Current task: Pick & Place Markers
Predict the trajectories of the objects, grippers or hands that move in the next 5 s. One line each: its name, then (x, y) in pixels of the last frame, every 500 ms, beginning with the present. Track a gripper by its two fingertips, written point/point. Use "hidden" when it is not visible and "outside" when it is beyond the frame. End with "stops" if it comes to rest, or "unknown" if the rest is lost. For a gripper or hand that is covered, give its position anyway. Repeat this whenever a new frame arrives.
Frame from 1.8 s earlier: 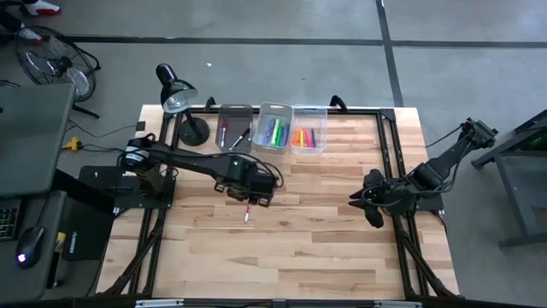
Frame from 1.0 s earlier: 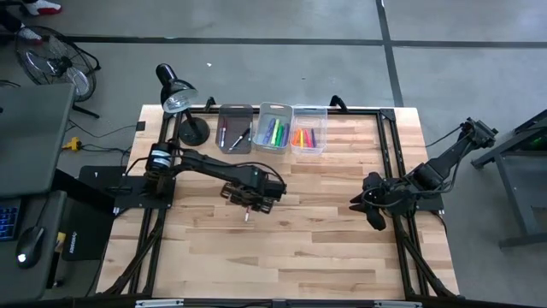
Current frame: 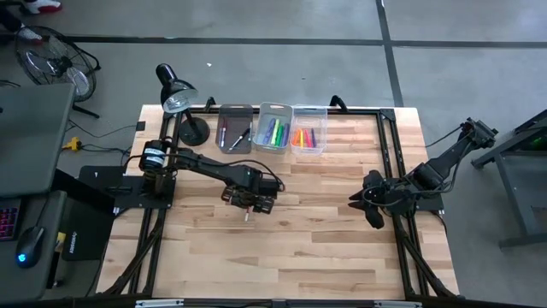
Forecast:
red-capped white marker: (249, 208) (250, 208) (251, 208) (252, 206) (251, 193) (245, 164) (239, 138) (237, 130) (237, 132) (236, 135) (234, 136)
robot's left gripper: (242, 211)/(252, 214) (245, 213)/(251, 215) (247, 214)/(249, 214) (249, 212)/(250, 212) (253, 201)/(255, 202) (244, 164)/(246, 164) (237, 138)/(239, 139) (234, 130)/(236, 131) (236, 133)/(237, 133) (236, 136)/(238, 137) (236, 137)/(238, 138)

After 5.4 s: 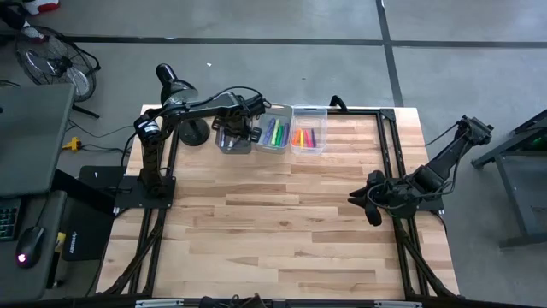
robot's left gripper: (235, 137)/(241, 138) (241, 141)/(246, 144) (258, 162)/(263, 167) (251, 182)/(255, 185) (241, 180)/(244, 183) (232, 173)/(234, 175) (227, 168)/(228, 170) (221, 163)/(222, 166) (214, 165)/(215, 169) (214, 178)/(213, 184) (216, 173)/(216, 175)
robot's right gripper: (348, 200)/(350, 196) (349, 200)/(350, 196) (352, 197)/(352, 192) (356, 188)/(356, 184) (356, 166)/(356, 163) (348, 165)/(347, 162) (344, 167)/(344, 164) stops

